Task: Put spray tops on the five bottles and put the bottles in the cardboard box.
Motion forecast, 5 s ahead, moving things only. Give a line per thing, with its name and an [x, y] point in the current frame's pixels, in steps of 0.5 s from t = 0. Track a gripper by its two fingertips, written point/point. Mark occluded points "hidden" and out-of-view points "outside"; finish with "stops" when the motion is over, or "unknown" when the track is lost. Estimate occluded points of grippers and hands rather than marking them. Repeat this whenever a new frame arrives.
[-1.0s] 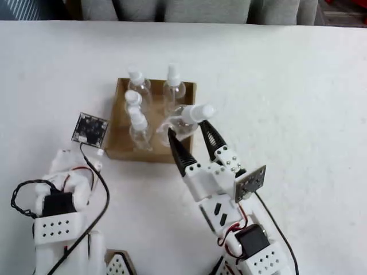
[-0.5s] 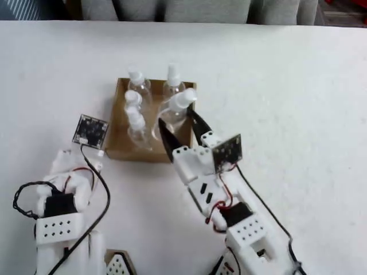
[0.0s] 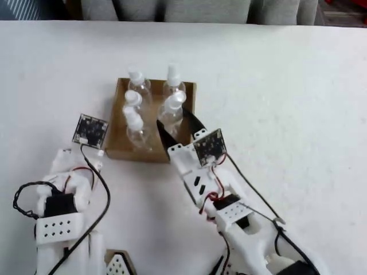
clear spray bottle: [171, 115] [176, 117] [175, 120] [173, 121] [171, 122] [174, 123] [178, 125] stops
left gripper: [76, 163]/[83, 164] [76, 163]/[83, 164] [76, 163]/[83, 164] [76, 163]/[84, 164] [76, 163]/[84, 164] [77, 164]/[84, 165] [77, 164]/[84, 165] [77, 164]/[84, 165] [77, 164]/[85, 165] [78, 165]/[85, 166] [79, 171]/[87, 172]
right gripper: [157, 120]/[183, 107] [162, 122]/[186, 110] [162, 126]/[184, 115] [159, 128]/[182, 116] [158, 128]/[181, 116] [161, 129]/[183, 116] [165, 130]/[192, 116] [163, 135]/[203, 117] [173, 128]/[220, 113] [189, 123]/[235, 112] [209, 141]/[242, 134]

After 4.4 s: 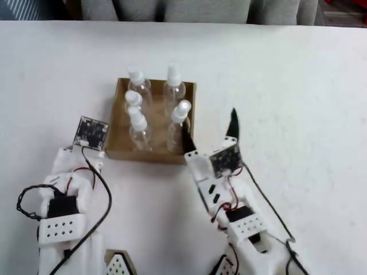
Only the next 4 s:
left gripper: [77, 163]/[85, 164] [79, 170]/[86, 171] [80, 176]/[88, 177] [82, 182]/[89, 183] [81, 182]/[88, 183] [81, 182]/[88, 183] [82, 187]/[89, 189] [83, 193]/[90, 194] [84, 197]/[91, 199]
right gripper: [185, 120]/[234, 108] [205, 137]/[241, 129] [225, 154]/[247, 151] [245, 172]/[254, 173] [245, 183]/[253, 184] [245, 192]/[252, 193] stops

